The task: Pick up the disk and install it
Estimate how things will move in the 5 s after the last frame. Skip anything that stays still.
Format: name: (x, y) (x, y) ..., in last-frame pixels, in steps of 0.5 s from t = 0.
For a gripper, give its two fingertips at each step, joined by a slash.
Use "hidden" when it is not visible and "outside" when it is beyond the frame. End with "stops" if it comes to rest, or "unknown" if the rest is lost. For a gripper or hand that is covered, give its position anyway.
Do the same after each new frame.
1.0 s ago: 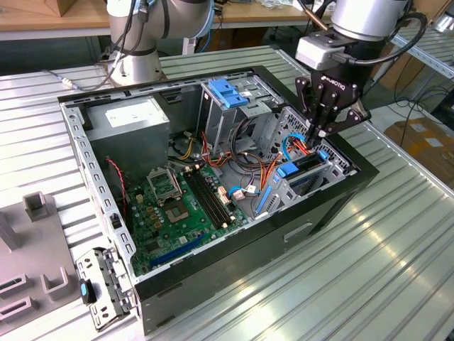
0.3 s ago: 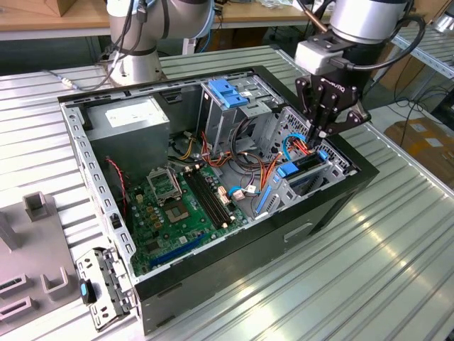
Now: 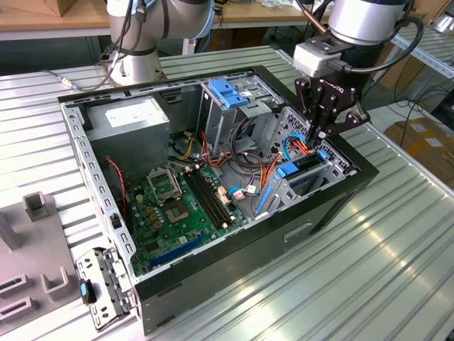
gripper: (313, 140)/(316, 142) (312, 141)/(314, 143) (310, 141)/(313, 144) (310, 148)/(313, 150) (308, 149)/(310, 151) (307, 149)/(309, 152) (306, 149)/(309, 152) (308, 150)/(310, 152) stops

